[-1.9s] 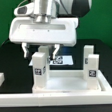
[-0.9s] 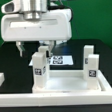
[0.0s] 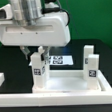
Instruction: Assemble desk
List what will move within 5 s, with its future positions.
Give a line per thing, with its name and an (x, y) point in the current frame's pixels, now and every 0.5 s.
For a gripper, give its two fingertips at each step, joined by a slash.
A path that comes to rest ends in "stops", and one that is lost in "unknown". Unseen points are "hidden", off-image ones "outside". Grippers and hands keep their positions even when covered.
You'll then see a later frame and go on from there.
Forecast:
white tagged desk leg: (39, 71) (39, 71) (42, 71) (42, 72) (42, 72) (42, 72) (42, 72) (42, 72) (42, 72) (46, 72) (43, 72)
white desk top with attached legs: (68, 82) (69, 82) (70, 82) (70, 82) (70, 82) (70, 82) (70, 82) (70, 82) (70, 82) (71, 82) (70, 82)
gripper: (31, 59)/(43, 60) (35, 58)/(40, 61) (40, 59)/(40, 62) (41, 58)/(39, 65) (37, 59)/(48, 65) (33, 60)/(50, 64) (31, 62)/(51, 63) (36, 63)/(44, 63) (37, 62)/(42, 64) (50, 62)/(46, 65) (51, 61)/(45, 67)

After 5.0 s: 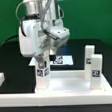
gripper: (51, 61)/(45, 67) (45, 60)/(52, 66) (37, 61)/(53, 65) (42, 62)/(48, 64) (44, 62)/(43, 66) (46, 63)/(41, 67) (42, 62)/(46, 67) (36, 63)/(51, 66) (39, 64)/(49, 66) (42, 64)/(46, 66) (47, 65)/(43, 68)

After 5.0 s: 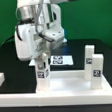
gripper: (47, 65)/(43, 68) (44, 64)/(43, 69) (38, 65)/(46, 69) (37, 65)/(49, 67) (40, 65)/(44, 67) (45, 65)/(42, 68) (46, 65)/(42, 69) (41, 65)/(48, 70) (35, 66)/(54, 68) (37, 66)/(50, 68) (38, 66)/(44, 68)

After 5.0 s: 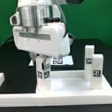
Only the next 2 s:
gripper: (38, 66)/(44, 68) (39, 65)/(39, 69) (43, 65)/(38, 69) (43, 64)/(37, 69) (48, 47)/(37, 52)

